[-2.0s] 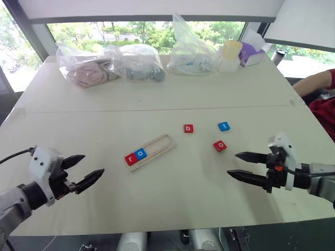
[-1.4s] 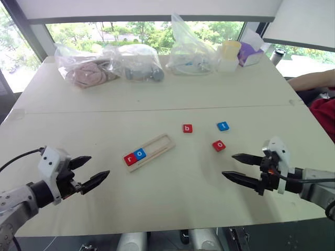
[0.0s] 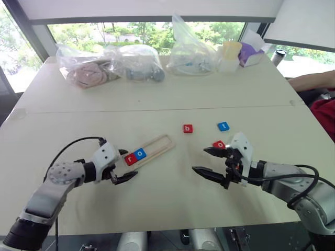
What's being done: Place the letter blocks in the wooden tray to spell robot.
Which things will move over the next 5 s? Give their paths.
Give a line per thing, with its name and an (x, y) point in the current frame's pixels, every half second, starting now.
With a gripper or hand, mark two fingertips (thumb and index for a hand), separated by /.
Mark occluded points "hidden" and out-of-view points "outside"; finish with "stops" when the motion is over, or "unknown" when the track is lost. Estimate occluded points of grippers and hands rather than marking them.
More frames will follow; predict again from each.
red letter b block: (188, 129) (188, 129) (185, 129) (185, 129) (183, 128) (190, 126) (198, 125) (217, 135) (223, 152) (225, 162) (227, 162)
red letter o block: (219, 145) (219, 146) (216, 145) (217, 145) hidden hidden (212, 144) stops
blue letter t block: (224, 127) (224, 127) (220, 127) (221, 127) hidden hidden hidden hidden hidden (214, 124) (216, 124)
left gripper: (128, 152)/(138, 172) (133, 155)/(141, 173) (125, 149)/(126, 169) (136, 146)/(135, 169) (136, 136)/(137, 160) (139, 132)/(145, 156) (143, 129)/(153, 151) (150, 130)/(161, 153) (154, 134)/(162, 158) (156, 140)/(160, 167) (152, 142)/(158, 169)
right gripper: (203, 150)/(192, 167) (204, 147)/(192, 165) (208, 147)/(195, 163) (205, 140)/(190, 155) (198, 122)/(180, 133) (200, 121)/(186, 131) (202, 120)/(193, 129) (222, 125)/(212, 133) (236, 126)/(220, 137) (241, 136)/(231, 157) (229, 150)/(226, 173)
human hand: outside outside outside (320, 116)/(315, 117) (315, 107)/(309, 110) (315, 105)/(308, 108) (315, 103)/(308, 106) (313, 100)/(306, 104) (315, 99)/(308, 103) (311, 96)/(305, 100) (313, 98)/(307, 101)

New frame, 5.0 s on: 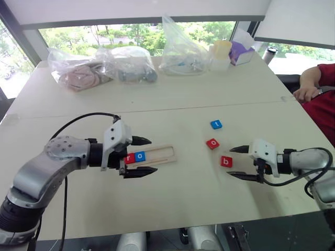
red letter b block: (227, 162) (223, 158) (157, 140) (152, 153) (148, 153) stops
left gripper: (152, 142)/(158, 169) (148, 141)/(154, 167) (111, 143)/(121, 165) (108, 150)/(121, 172) (108, 145)/(122, 166) (109, 143)/(123, 164) (110, 143)/(124, 164) (126, 134)/(137, 157) (133, 127)/(145, 148) (134, 128)/(146, 148) (136, 126)/(149, 147)
right gripper: (229, 150)/(226, 173) (226, 154)/(224, 164) (160, 134)/(159, 145) (154, 146)/(155, 157) (150, 146)/(151, 157) (148, 141)/(152, 164) (145, 140)/(148, 162) (187, 116)/(178, 135) (213, 126)/(198, 141) (215, 135)/(204, 143) (214, 142)/(202, 145)

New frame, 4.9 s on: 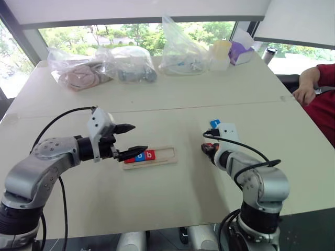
red letter o block: (208, 147) (208, 153) (205, 153) (205, 153) (194, 144) (158, 153) (146, 153) (147, 155) (158, 143) (160, 149) (158, 153)
left gripper: (136, 127)/(148, 147) (138, 126)/(150, 146) (131, 134)/(139, 156) (126, 138)/(133, 160) (122, 140)/(129, 162) (116, 143)/(125, 165) (113, 143)/(124, 164) (113, 146)/(123, 168) (117, 147)/(126, 170) (124, 148)/(133, 171) (125, 149)/(134, 172)
right gripper: (213, 143)/(202, 146) (220, 135)/(202, 141) (219, 143)/(211, 162) (206, 146)/(203, 162) (194, 139)/(191, 151) (157, 147)/(157, 159) (145, 147)/(147, 160) (144, 149)/(146, 161) (157, 137)/(157, 149) (160, 143)/(160, 155) (157, 147)/(158, 160)

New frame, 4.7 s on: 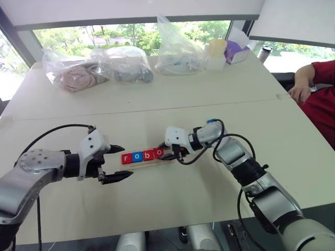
blue letter t block: (213, 123) hidden hidden hidden hidden (212, 123) (214, 125) (208, 140) (209, 143) (210, 144) (195, 142)
left gripper: (125, 150)/(134, 172) (125, 149)/(134, 171) (126, 148)/(135, 170) (129, 143)/(139, 164) (138, 129)/(149, 150) (142, 120)/(153, 141) (142, 124)/(153, 146) (146, 133)/(152, 156) (146, 136)/(151, 159) (138, 149)/(141, 174) (135, 149)/(140, 175)
right gripper: (158, 147)/(158, 159) (157, 147)/(158, 160) (155, 146)/(158, 162) (166, 137)/(165, 158) (196, 125)/(190, 138) (215, 118)/(204, 126) (217, 121)/(208, 127) (213, 132)/(202, 139) (228, 113)/(209, 127) (208, 131)/(209, 152) (193, 135)/(195, 151)

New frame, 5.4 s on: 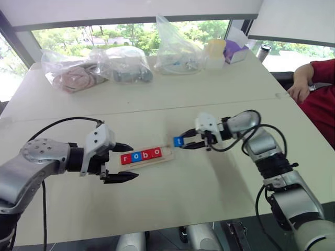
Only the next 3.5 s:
wooden tray: (147, 157) (148, 157) (148, 157) (147, 157) (149, 152) stops
red letter r block: (126, 159) (127, 158) (127, 158) (126, 159) (132, 143) (134, 143) stops
blue letter o block: (136, 157) (137, 156) (137, 156) (136, 156) (141, 146) stops
red letter b block: (146, 155) (147, 154) (147, 154) (146, 154) (149, 149) stops
blue letter t block: (178, 141) (169, 147) (168, 150) (165, 150) (169, 152) (170, 152) (170, 153) (169, 157)
left gripper: (133, 150)/(139, 175) (133, 149)/(139, 174) (135, 149)/(141, 173) (135, 148)/(141, 173) (135, 147)/(142, 172) (136, 147)/(143, 172) stops
right gripper: (180, 136)/(181, 147) (170, 141)/(172, 152) (169, 144)/(171, 155) (166, 143)/(169, 154) (165, 140)/(170, 159) (166, 127)/(167, 147) (173, 123)/(169, 143) (170, 131)/(168, 152)

